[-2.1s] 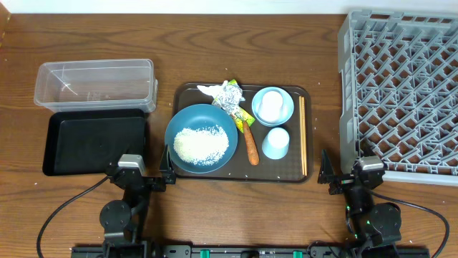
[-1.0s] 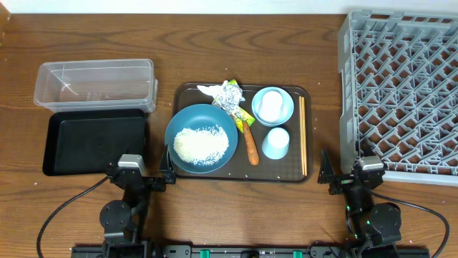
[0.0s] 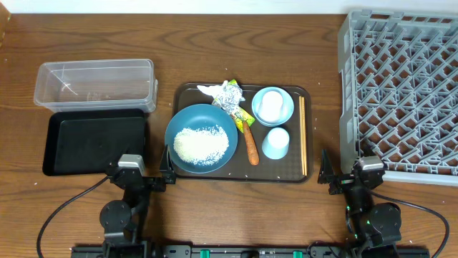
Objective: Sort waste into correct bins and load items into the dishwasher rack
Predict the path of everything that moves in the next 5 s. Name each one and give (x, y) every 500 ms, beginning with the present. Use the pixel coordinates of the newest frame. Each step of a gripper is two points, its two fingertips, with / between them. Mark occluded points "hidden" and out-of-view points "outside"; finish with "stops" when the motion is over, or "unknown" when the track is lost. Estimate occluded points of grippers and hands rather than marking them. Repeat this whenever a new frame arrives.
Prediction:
robot's left gripper: (131, 145)/(168, 147) (131, 145)/(168, 147) (132, 145)/(168, 147) (152, 143)/(180, 149) (160, 142)/(188, 149) (175, 132)/(200, 136) (198, 144)/(224, 146) (202, 129)/(237, 135) (210, 134)/(243, 142) (214, 139)/(246, 149) (211, 141)/(239, 151)

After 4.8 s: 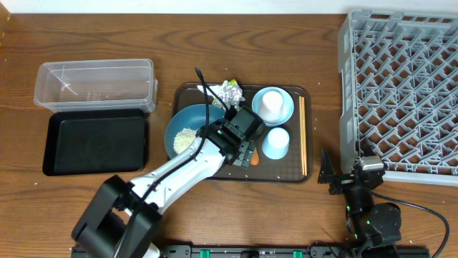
dark blue plate: (201, 138) (201, 138) (201, 138) (201, 138) (200, 138) (199, 137) (193, 133) (172, 125) (146, 114) (114, 102) (100, 111)
white rice: (200, 145) (200, 145) (200, 145) (200, 145) (199, 145) (198, 143) (194, 139) (174, 130) (148, 120) hidden (105, 130)
robot's left gripper: (212, 140)/(242, 152) (214, 142)/(237, 151) (217, 144)/(236, 152) (220, 145)/(237, 152) (223, 148)/(234, 153) (228, 149)/(233, 151) (227, 144)/(228, 145) (220, 134)/(221, 135) (187, 116)/(188, 116) (152, 97)/(153, 96) (126, 92)/(127, 91)

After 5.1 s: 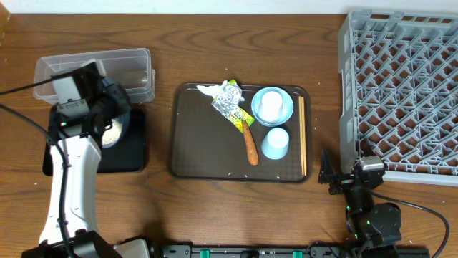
dark blue plate: (98, 113) (91, 116) (86, 115) (84, 118) (77, 119) (81, 119) (79, 121) (73, 124) (72, 124) (75, 128) (91, 112)
white rice: (105, 130) (97, 133) (94, 136) (95, 142) (92, 148) (88, 153) stops
robot's left gripper: (122, 92)/(123, 91) (109, 93)/(109, 92) (96, 93)/(97, 93) (87, 95)/(88, 94) (68, 96)/(68, 96) (69, 97)/(69, 97) (63, 99)/(63, 99) (57, 102)/(57, 101) (59, 105)/(58, 105) (60, 106)/(59, 106) (73, 93)/(73, 92)

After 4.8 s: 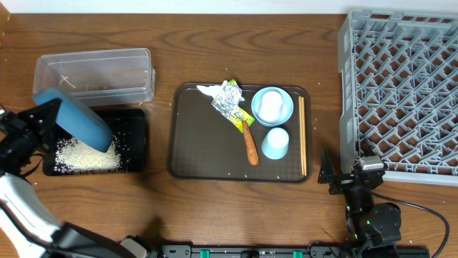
dark blue plate: (73, 120) (119, 101) (165, 114) (196, 126) (199, 134) (199, 138) stops
robot's left gripper: (59, 101)/(59, 100) (127, 86)/(127, 86) (209, 116)/(209, 116) (230, 129)/(231, 129) (230, 137)/(233, 137) (227, 138)/(236, 139) (215, 126)/(243, 129) (208, 133)/(245, 135) (209, 145)/(246, 148) (213, 148)/(250, 152) (213, 149)/(249, 153)

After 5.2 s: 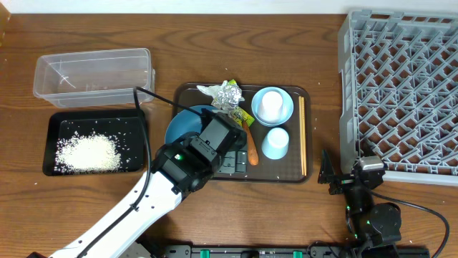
robot's left gripper: (205, 149)/(242, 152) (137, 141)/(171, 125) (121, 147)/(153, 126) stops
robot's right gripper: (324, 149)/(363, 144) (325, 148)/(363, 143) (327, 146)/(362, 135) (321, 145)/(351, 134) (290, 125)/(318, 111) (272, 124)/(291, 114) (276, 125)/(298, 122) (268, 126)/(300, 121) (264, 121)/(297, 115) (260, 137)/(290, 132) (265, 141)/(293, 138)

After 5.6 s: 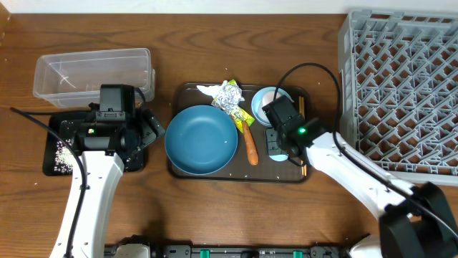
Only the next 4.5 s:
light blue cup: (278, 145) (356, 99) (436, 103) (443, 118) (439, 123) stops
robot's right gripper: (270, 140)/(291, 138) (344, 87)/(369, 92) outside (438, 92)/outside (416, 68)/(447, 89) outside outside outside outside outside

